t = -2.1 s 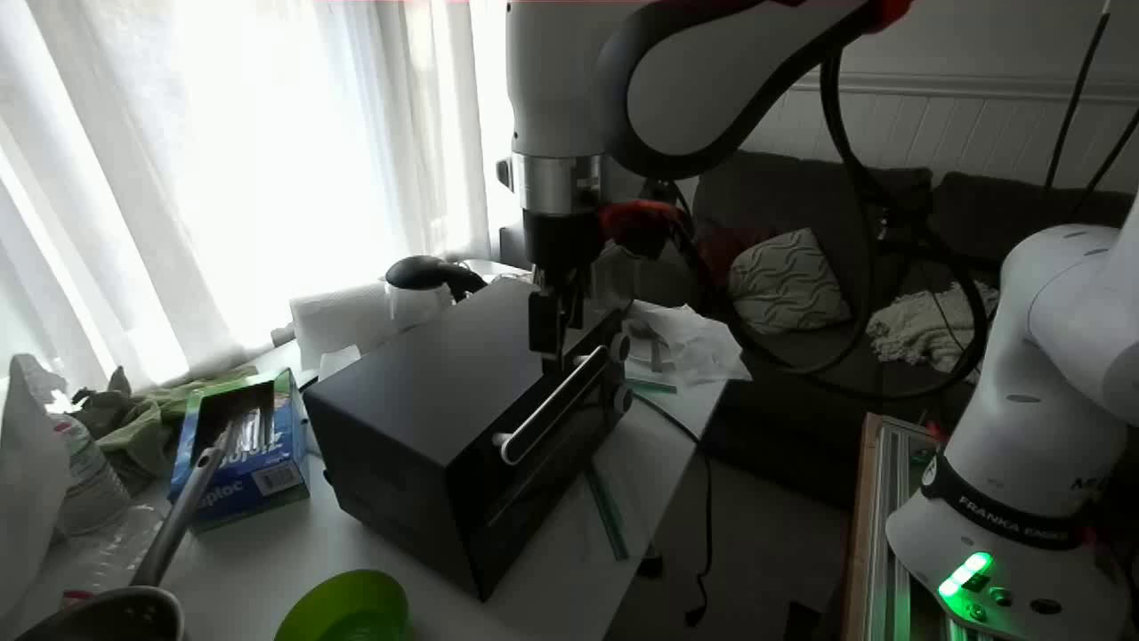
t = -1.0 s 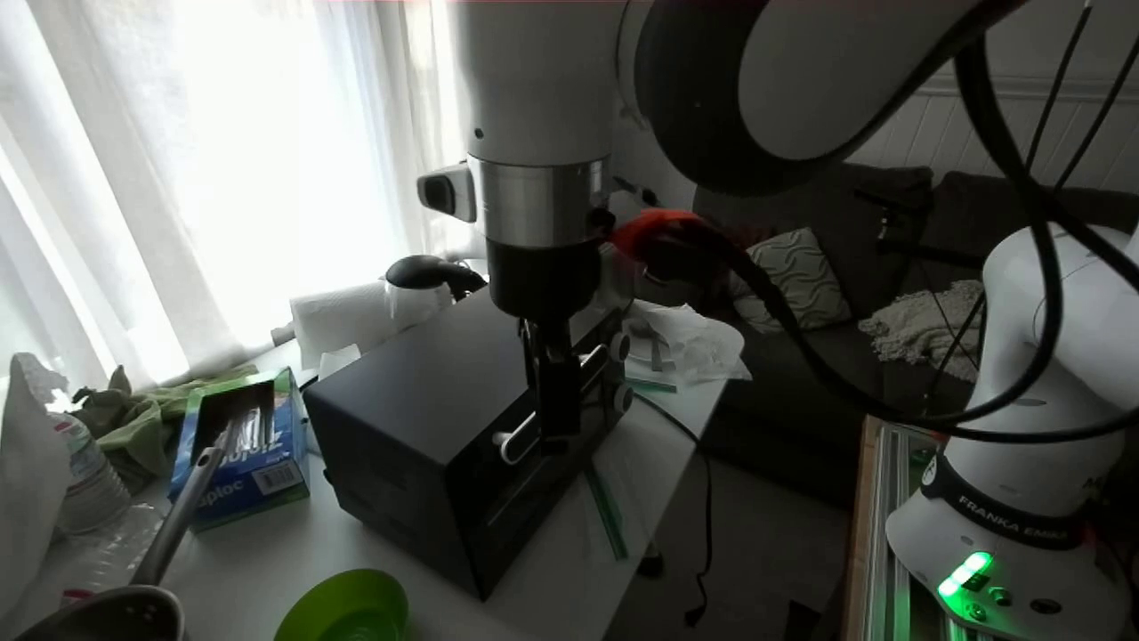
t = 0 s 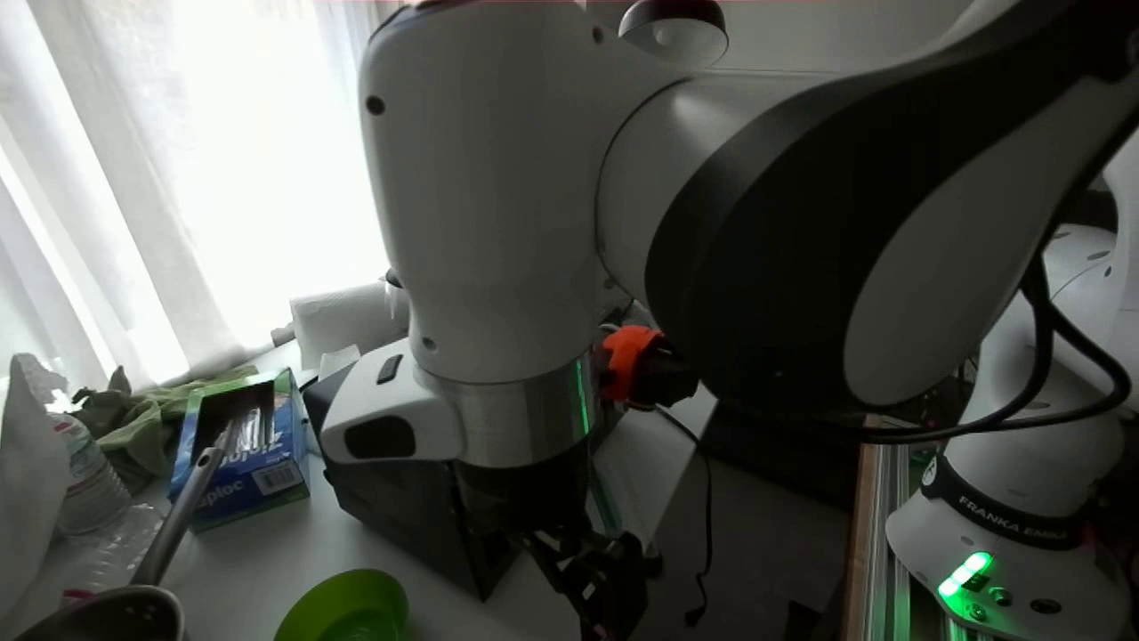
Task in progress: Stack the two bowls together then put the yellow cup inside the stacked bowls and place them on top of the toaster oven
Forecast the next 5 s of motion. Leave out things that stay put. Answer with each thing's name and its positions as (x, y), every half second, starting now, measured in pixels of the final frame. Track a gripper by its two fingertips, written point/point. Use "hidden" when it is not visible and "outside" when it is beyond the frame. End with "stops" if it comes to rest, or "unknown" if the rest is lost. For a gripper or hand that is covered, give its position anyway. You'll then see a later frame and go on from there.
gripper: (499, 554)/(587, 626) (496, 579)/outside outside outside outside outside outside outside outside outside outside

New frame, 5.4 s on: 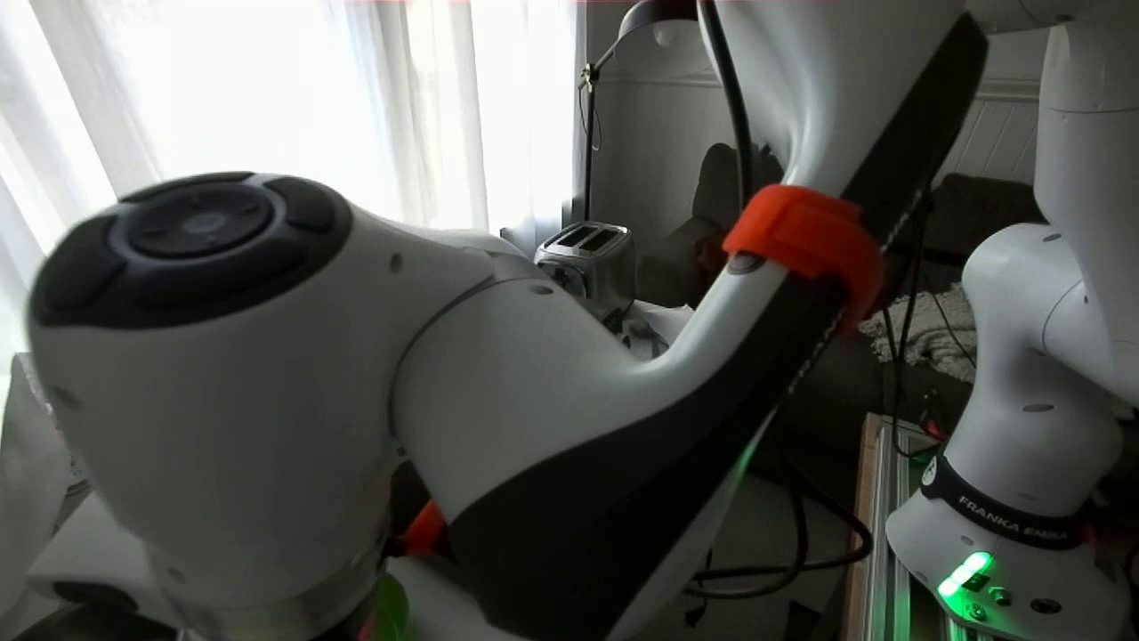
gripper: outside outside (308, 637)/outside outside outside outside outside outside outside outside outside

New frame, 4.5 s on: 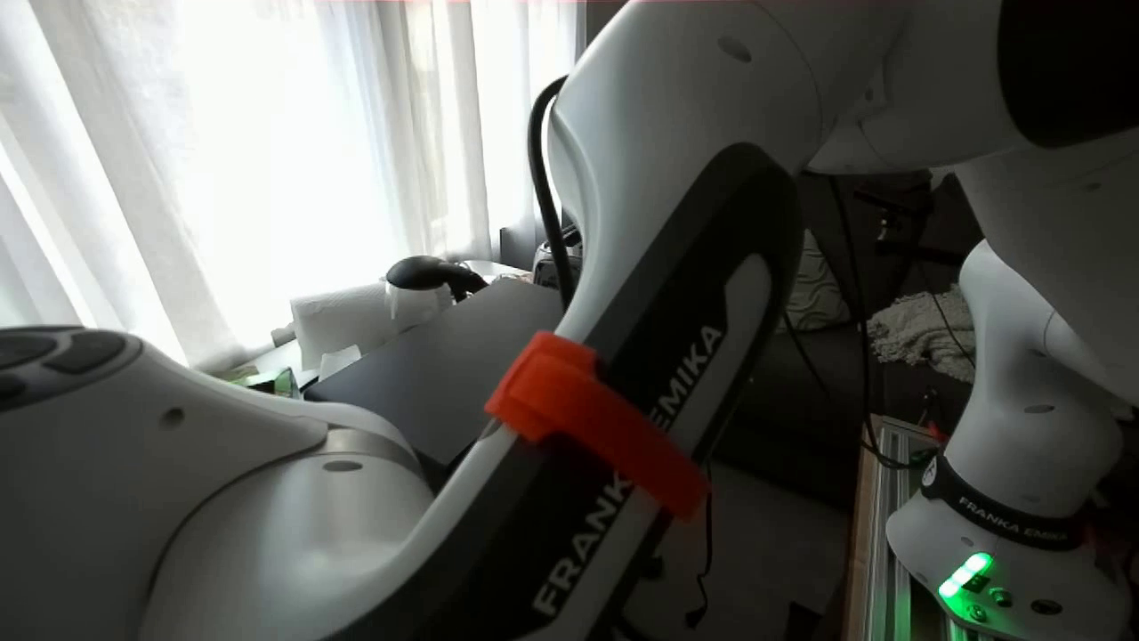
red bowl: hidden hidden (338, 623) (338, 623) (338, 623) (338, 623) hidden hidden hidden (324, 630) (298, 610)
yellow cup: hidden hidden (250, 605) (336, 578) (340, 597) (343, 616) hidden hidden hidden (324, 625) (298, 604)
gripper: outside outside (280, 600)/(282, 603) (337, 592)/(338, 596) (336, 619)/(337, 624) (338, 620)/outside (344, 616)/outside (348, 635)/outside outside outside outside

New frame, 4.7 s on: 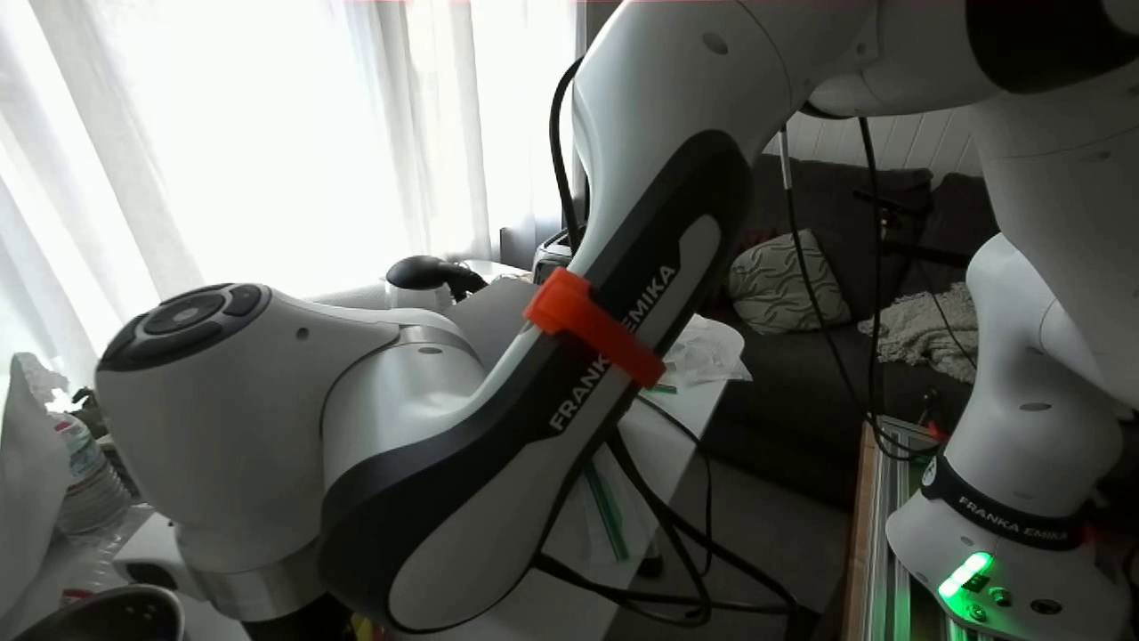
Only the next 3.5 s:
green bowl: hidden hidden (256, 570) (284, 450) (368, 391) (379, 388) (389, 385) (395, 383)
red bowl: (324, 630) (285, 600) (252, 554) (281, 427) (366, 372) (377, 370) (388, 368) (393, 367)
yellow cup: (324, 625) (286, 594) (254, 547) (279, 414) (366, 358) (372, 356) (379, 354) (383, 353)
gripper: outside outside (275, 591)/(278, 600) (286, 453)/(286, 462) (364, 401)/(363, 408) (391, 380)/(380, 404) (396, 322)/(361, 381) (420, 225)/(361, 295)

